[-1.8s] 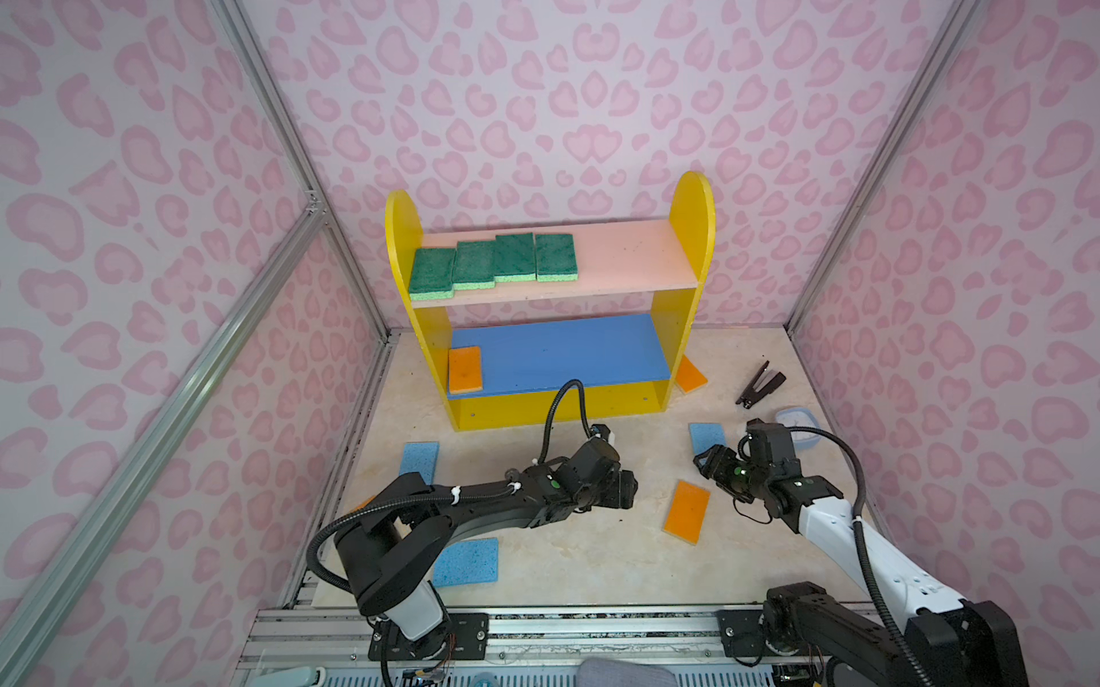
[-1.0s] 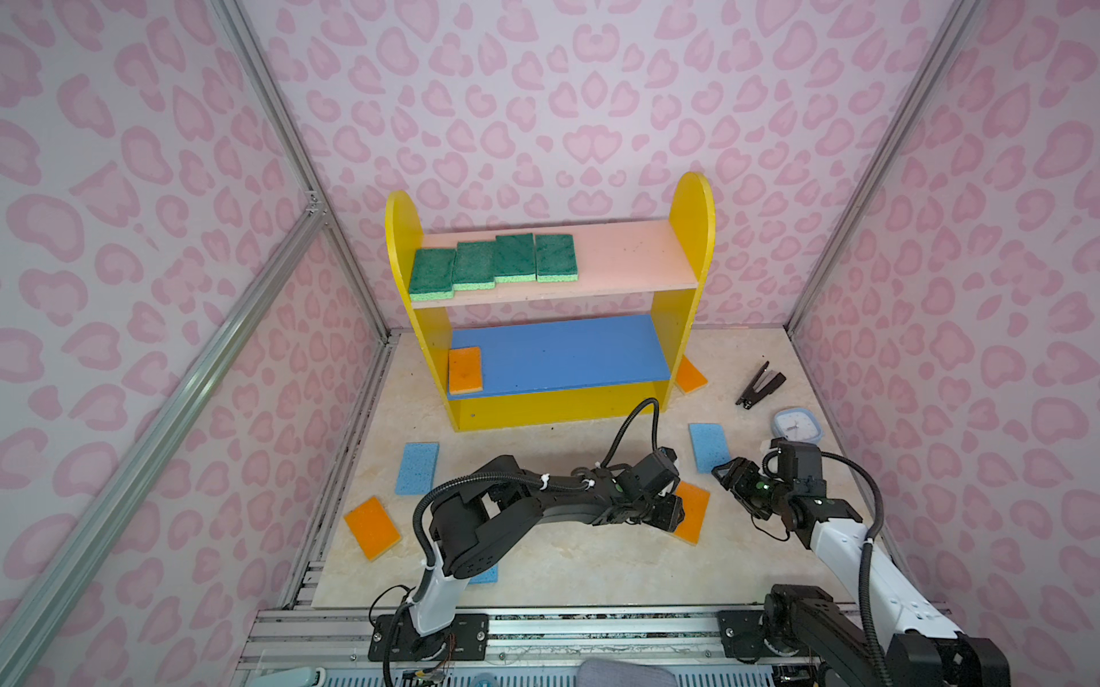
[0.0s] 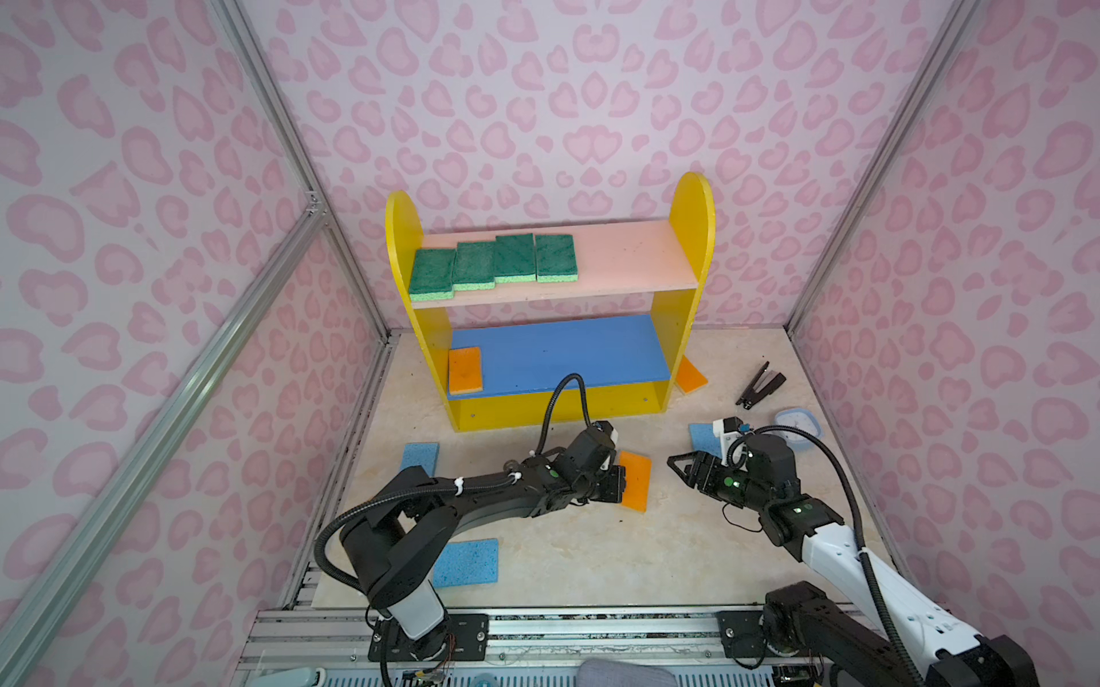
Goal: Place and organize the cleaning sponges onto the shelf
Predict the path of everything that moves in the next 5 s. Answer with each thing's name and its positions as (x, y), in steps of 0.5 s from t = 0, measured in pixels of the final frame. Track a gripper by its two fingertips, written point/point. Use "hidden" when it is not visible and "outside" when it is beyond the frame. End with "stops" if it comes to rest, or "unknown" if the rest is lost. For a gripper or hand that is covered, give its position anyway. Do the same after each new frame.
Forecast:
orange sponge: (632, 481) (566, 455) (540, 441) (536, 440) (536, 440) (536, 438) (538, 436) (548, 433) (532, 408) (516, 384) (500, 359)
robot's left gripper: (624, 484)/(626, 485) (558, 461)/(560, 461) (532, 451)/(533, 450) (530, 448)/(531, 448) (530, 448)/(531, 447) (530, 448)/(531, 447) (519, 451)/(535, 443) (488, 455)/(522, 443) (461, 479)/(498, 461) (440, 504)/(474, 478) (438, 508)/(472, 480)
robot's right gripper: (669, 460)/(685, 468) (604, 459)/(616, 463) (568, 466)/(578, 468) (553, 464)/(562, 467) (551, 457)/(558, 460) (551, 457)/(552, 458) (553, 457)/(554, 457) (564, 453)/(565, 453) (559, 427)/(559, 427) (529, 389)/(529, 389) (511, 374)/(511, 374)

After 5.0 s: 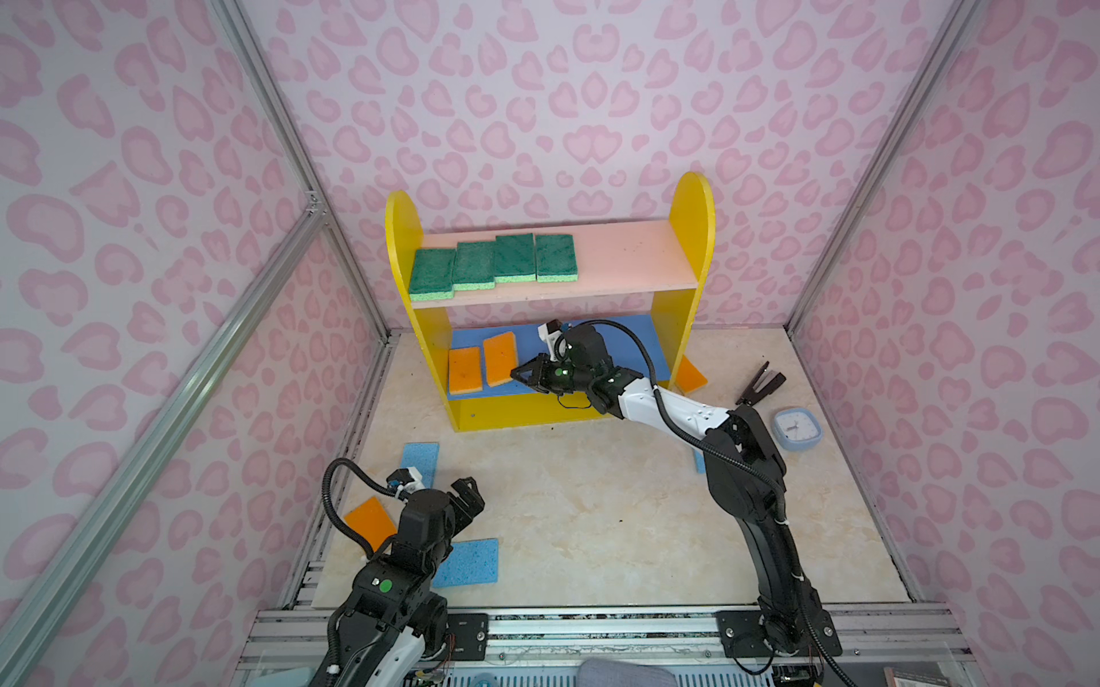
orange sponge: (373, 527) (373, 527) (373, 527) (373, 527) (373, 527) (373, 527) hidden (373, 527) (373, 527) (373, 527) (404, 484)
robot's left gripper: (438, 508)/(472, 480) (438, 508)/(472, 480) (438, 507)/(472, 479) (438, 507)/(472, 480) (438, 504)/(472, 476) (415, 495)/(448, 461) (375, 526)/(395, 479) (366, 519)/(384, 474) (374, 535)/(391, 490) (375, 531)/(380, 519) (392, 471)/(393, 468)
robot's right gripper: (511, 374)/(511, 374) (500, 377)/(506, 380) (498, 382)/(518, 384) (506, 380)/(518, 379) (498, 382)/(514, 382) (509, 378)/(527, 377) (562, 415)/(579, 416) (580, 428)/(596, 432) stops

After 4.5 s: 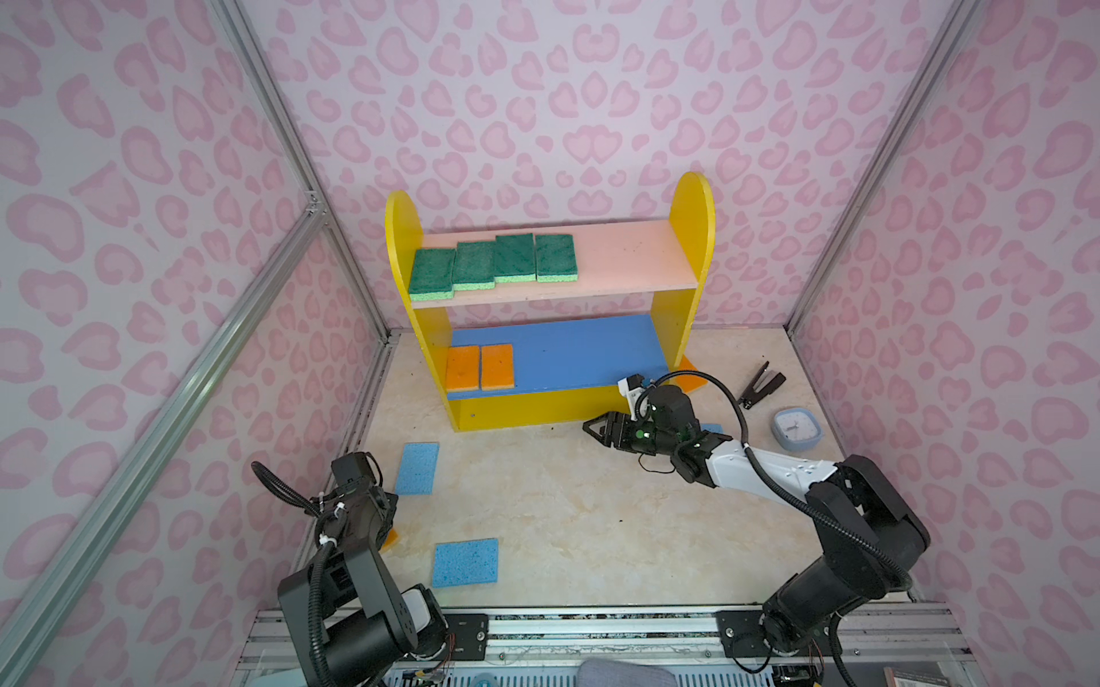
orange sponge: (373, 527) (404, 484) (498, 481) (538, 476) (538, 476) (538, 476) (536, 461) (533, 445) stops
robot's left gripper: (375, 531)/(380, 519) (392, 471)/(393, 468) (510, 486)/(513, 485) (543, 470)/(577, 453) (518, 490)/(538, 482) (518, 490)/(530, 484) (527, 473)/(529, 473) (525, 457)/(526, 457) stops
robot's right gripper: (584, 426)/(599, 430) (584, 428)/(600, 432) (606, 431)/(623, 435) (627, 462)/(647, 465) (616, 475)/(636, 478) (609, 471)/(629, 474) (603, 471)/(624, 474) (581, 464)/(598, 467) (559, 463)/(570, 467) (547, 459)/(556, 463) (549, 456)/(549, 456)

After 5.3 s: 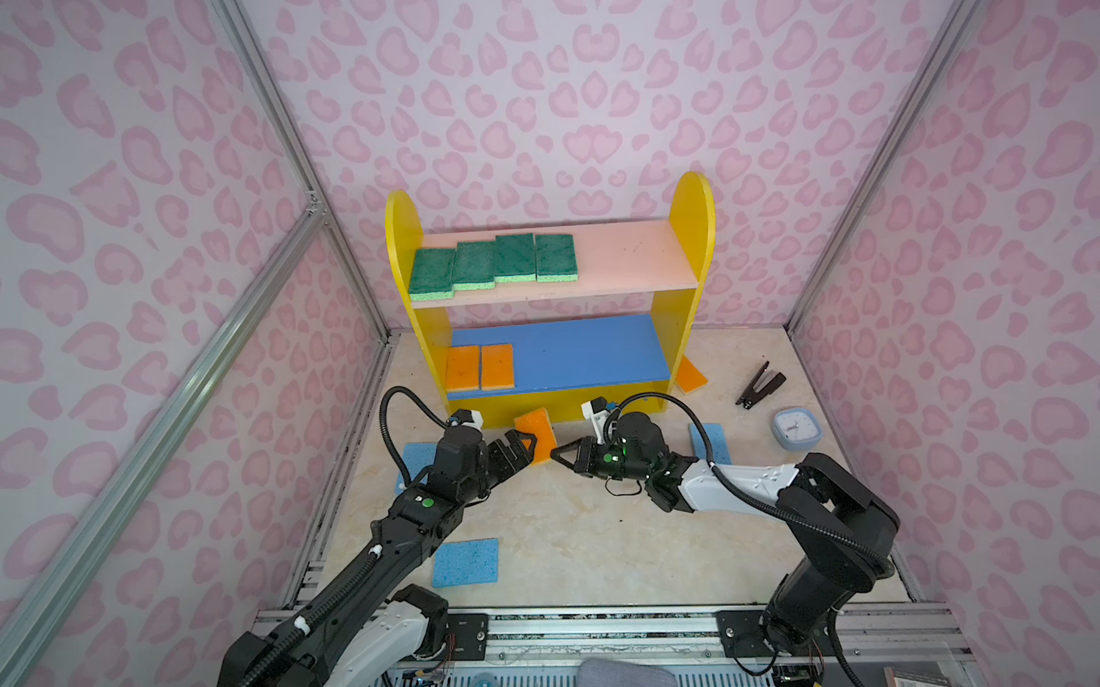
orange sponge: (536, 436) (540, 412) (537, 381) (530, 362) (528, 363) (536, 366) (543, 369) stops
robot's left gripper: (505, 460)/(535, 438) (474, 477)/(510, 456) (463, 485)/(500, 465) (461, 492)/(498, 474) (459, 490)/(497, 471) (457, 492)/(495, 474) (461, 494)/(500, 478) (482, 489)/(522, 478) (497, 487)/(536, 475) stops
robot's right gripper: (552, 453)/(552, 453) (563, 422)/(564, 422) (557, 387)/(557, 387) (542, 372)/(542, 372) (530, 374)/(539, 380) (535, 374)/(558, 380) (556, 388)/(582, 391) (605, 400)/(626, 405) (678, 396)/(696, 410) (705, 370)/(720, 388) (702, 362)/(717, 378)

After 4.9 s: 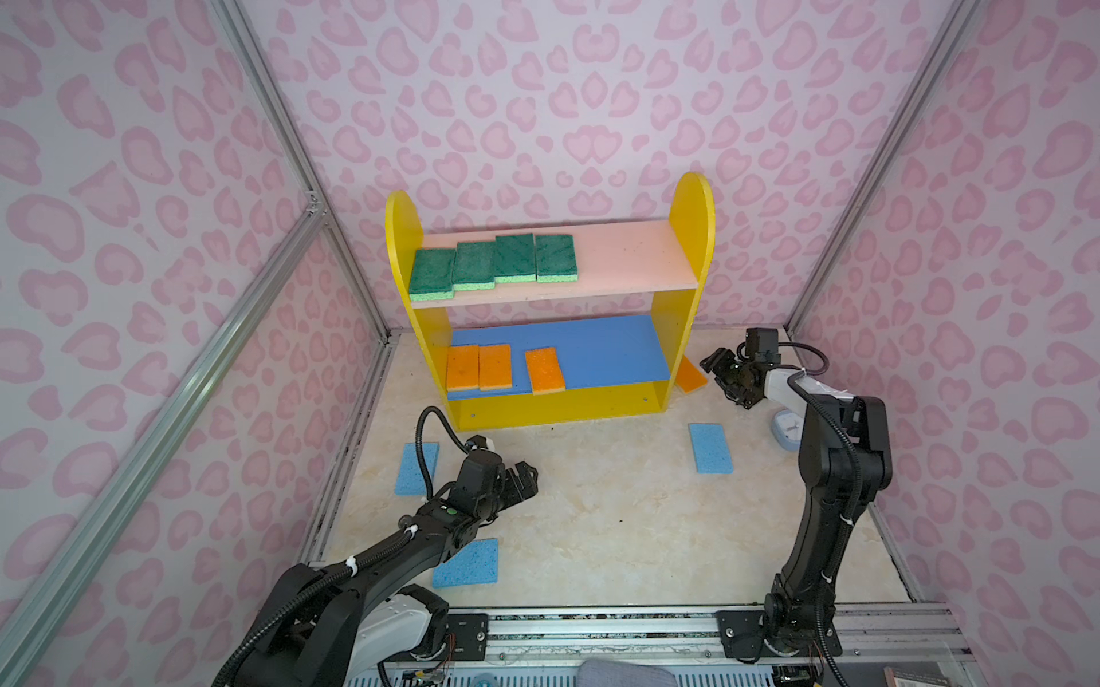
orange sponge: (684, 371) (684, 371) (684, 371) (685, 371) (695, 375) (707, 393) (699, 417) (656, 430) (624, 405) (617, 372) (598, 366)
robot's left gripper: (501, 488)/(536, 472) (502, 490)/(537, 474) (502, 488)/(536, 472) (501, 486)/(535, 470) (499, 483)/(534, 467) (496, 479)/(531, 465) (492, 483)/(527, 469) (487, 486)/(522, 470) (482, 493)/(516, 475) stops
robot's right gripper: (702, 363)/(717, 380) (697, 371)/(712, 383) (693, 378)/(703, 384) (703, 380)/(703, 381) (715, 380)/(715, 381) (731, 396)/(732, 396) (726, 425)/(727, 426) (682, 437)/(683, 437) (648, 415)/(649, 415) (637, 383)/(637, 383) (615, 374)/(615, 375)

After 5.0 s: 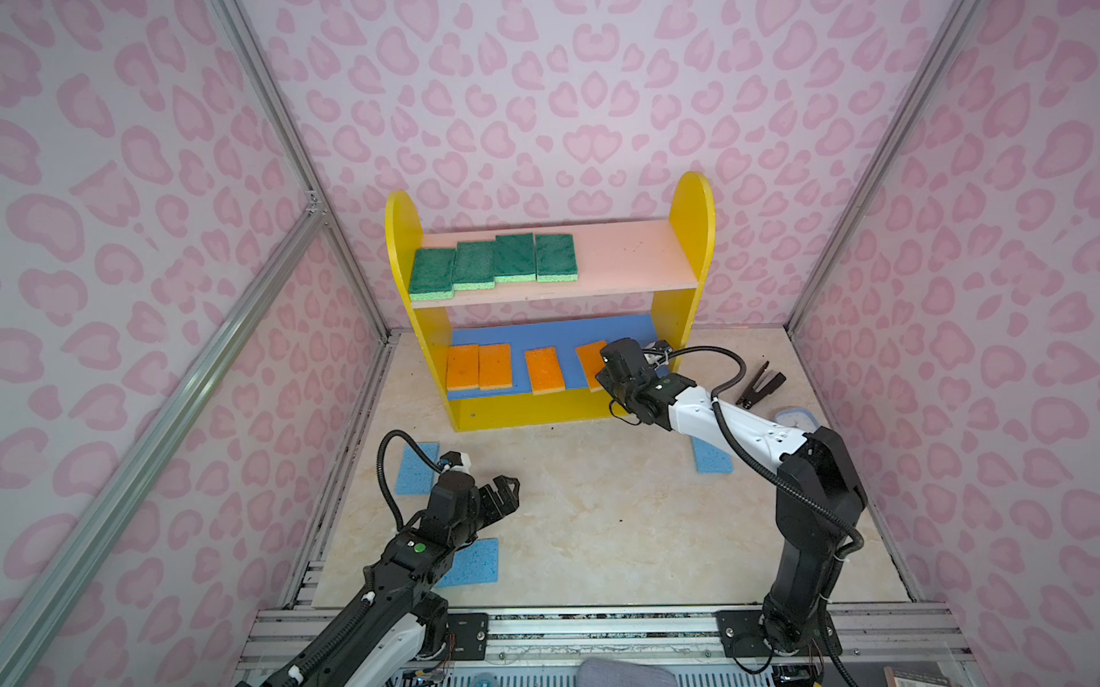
orange sponge: (596, 366) (576, 366) (565, 366) (560, 366) stops
robot's left gripper: (483, 500)/(517, 482) (485, 499)/(518, 482) (485, 498)/(518, 482) (484, 499)/(517, 483) (484, 490)/(515, 475) (500, 458)/(509, 454) (520, 418)/(521, 417) (530, 392)/(531, 392) (537, 386)/(537, 385) (522, 407)/(542, 396) (476, 461)/(510, 442)
robot's right gripper: (614, 375)/(614, 375) (591, 375)/(592, 375) (577, 377)/(577, 377) (559, 362)/(576, 382) (570, 364)/(592, 387) (573, 360)/(593, 378) (589, 363)/(594, 367) (584, 383)/(585, 384) (585, 388)/(586, 388) (585, 393)/(591, 396) (579, 425)/(597, 429)

